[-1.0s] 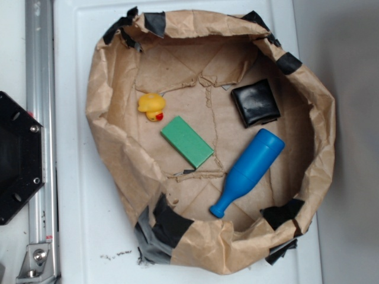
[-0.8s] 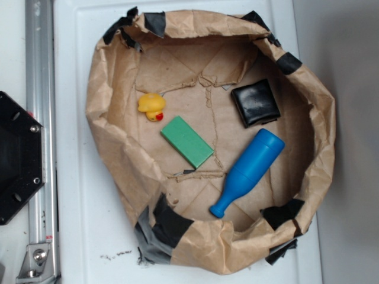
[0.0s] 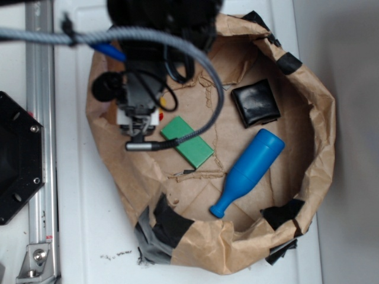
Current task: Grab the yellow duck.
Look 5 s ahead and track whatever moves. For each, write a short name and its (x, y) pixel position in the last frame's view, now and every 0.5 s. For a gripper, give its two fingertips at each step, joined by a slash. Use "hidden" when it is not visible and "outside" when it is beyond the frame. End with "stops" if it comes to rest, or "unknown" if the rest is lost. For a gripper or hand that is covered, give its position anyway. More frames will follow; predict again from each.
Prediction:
black robot gripper: (129, 37)/(191, 39) (135, 42)/(195, 44) (142, 49)/(200, 52) (160, 72)/(213, 82) (165, 64)/(216, 77) (166, 44)/(217, 58) (163, 69)/(213, 84) (161, 67)/(211, 82) (161, 67)/(211, 82) (128, 65)/(178, 80) (120, 68)/(170, 82)

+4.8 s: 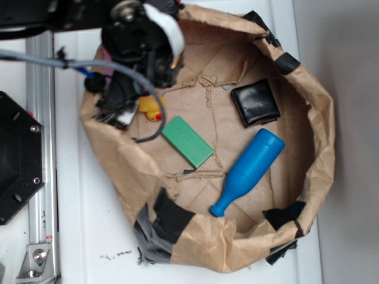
green block: (187, 143) (187, 143) (187, 143) (187, 143) (187, 143) (187, 143) (187, 143) (196, 143) (200, 143) stops
black robot gripper: (117, 62)/(168, 76) (124, 77)/(173, 92) (130, 93)/(177, 107) (136, 95)/(183, 109) (143, 88)/(189, 101) (148, 82)/(194, 95) (158, 96)/(203, 108) (141, 108)/(186, 121) (134, 108)/(178, 121) (135, 105)/(177, 118) (134, 102)/(175, 115)

